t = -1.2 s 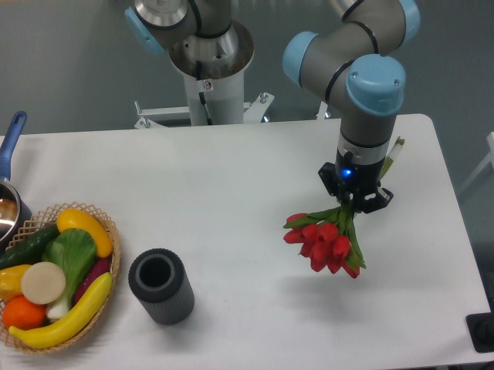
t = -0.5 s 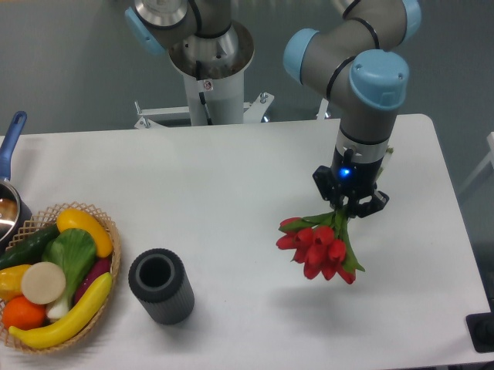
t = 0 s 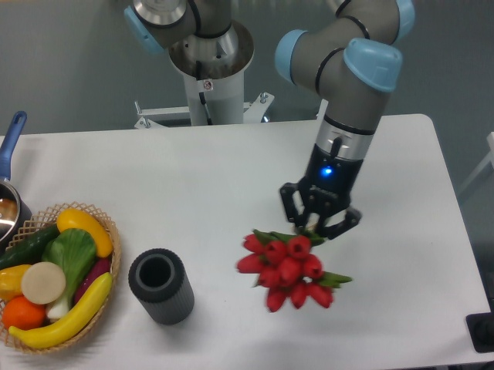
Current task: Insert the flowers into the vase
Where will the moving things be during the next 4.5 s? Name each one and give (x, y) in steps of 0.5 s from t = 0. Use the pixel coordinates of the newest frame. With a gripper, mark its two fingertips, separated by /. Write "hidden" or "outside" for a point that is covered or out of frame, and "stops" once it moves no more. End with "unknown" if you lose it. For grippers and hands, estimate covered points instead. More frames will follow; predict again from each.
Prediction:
red tulip bouquet: (295, 261) (226, 246) (165, 237) (122, 243) (93, 253) (78, 262) (104, 268) (125, 272) (148, 267) (158, 265)
gripper: (305, 249)/(305, 249) (226, 251)/(224, 250) (183, 242)/(181, 240) (123, 267)/(119, 263) (85, 273)/(81, 266) (101, 278)/(96, 269) (133, 281)/(126, 270) (141, 286)/(130, 267) (172, 287)/(144, 244) (222, 260)/(186, 220)

